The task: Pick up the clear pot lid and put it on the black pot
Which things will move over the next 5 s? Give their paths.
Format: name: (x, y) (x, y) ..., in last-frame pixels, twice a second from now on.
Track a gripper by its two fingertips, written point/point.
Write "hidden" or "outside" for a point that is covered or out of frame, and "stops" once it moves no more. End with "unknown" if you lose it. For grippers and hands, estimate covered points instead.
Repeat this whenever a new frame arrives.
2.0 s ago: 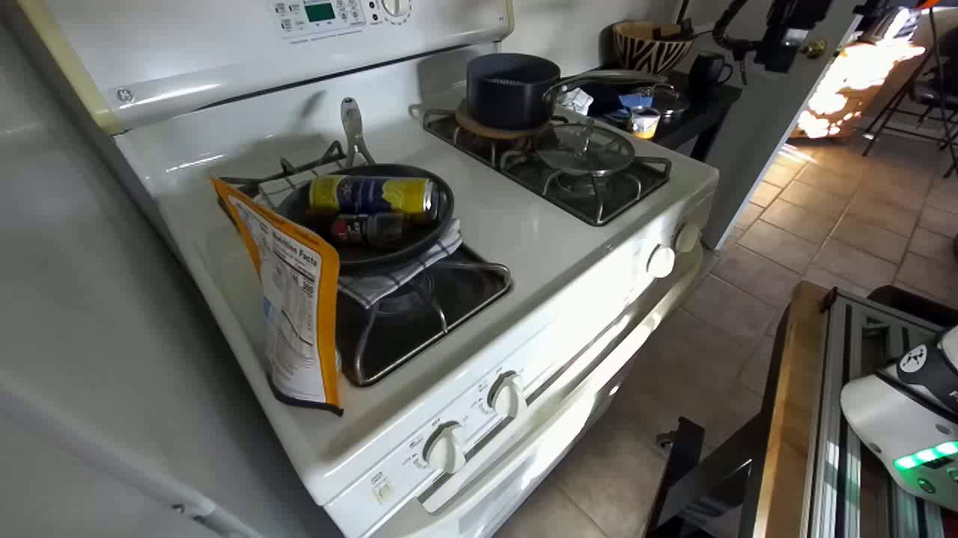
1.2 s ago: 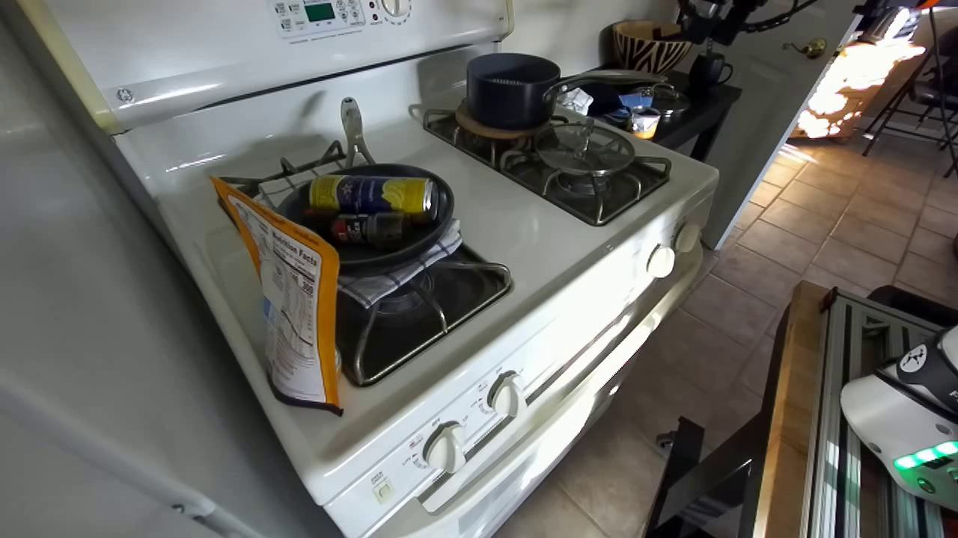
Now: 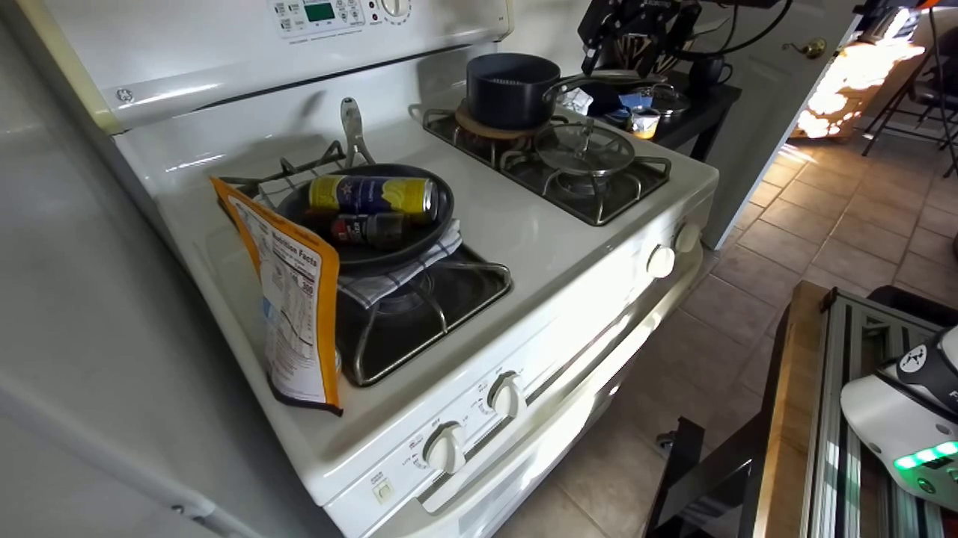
gripper: (639, 75)/(588, 74) (645, 89)/(586, 99) (645, 90)/(585, 97) (630, 97)/(571, 104) (606, 118)/(549, 118) (609, 125)/(551, 120) (604, 137)/(552, 128) (601, 142)/(558, 136) (593, 145)/(569, 141) (585, 142)/(577, 141) (575, 137)/(567, 136)

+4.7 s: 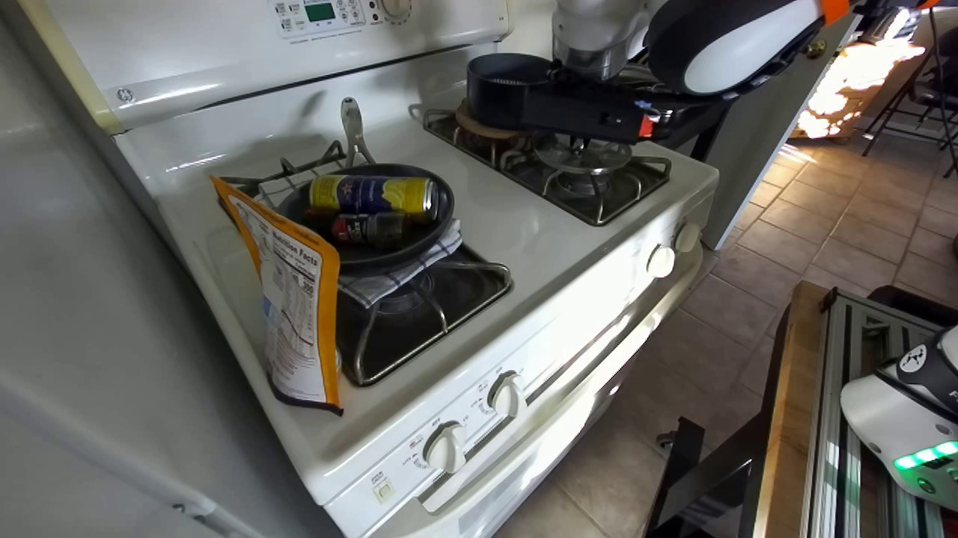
clear glass pot lid: (582, 149) (562, 146) (545, 143) (536, 137) (527, 115) (522, 81) (517, 53) stops
gripper: (583, 141)/(575, 140) (564, 134)/(556, 133) (549, 133)/(541, 132) (543, 125)/(534, 125) (534, 100)/(524, 100) (525, 67)/(515, 67) (526, 24)/(517, 23) (530, 12)/(521, 12) (519, 21)/(511, 21) (513, 39)/(505, 39) (515, 39)/(507, 39)

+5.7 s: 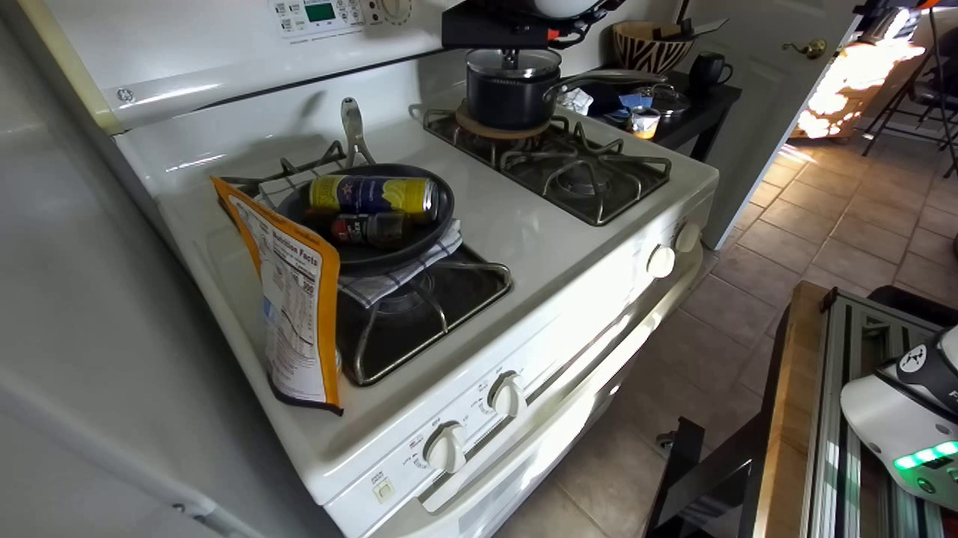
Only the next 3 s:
gripper: (515, 45)/(508, 45) (511, 48)/(503, 48) (509, 50)/(502, 50) (517, 51)/(509, 50) (520, 56)/(511, 55) (535, 55)/(494, 54) (541, 51)/(483, 52)

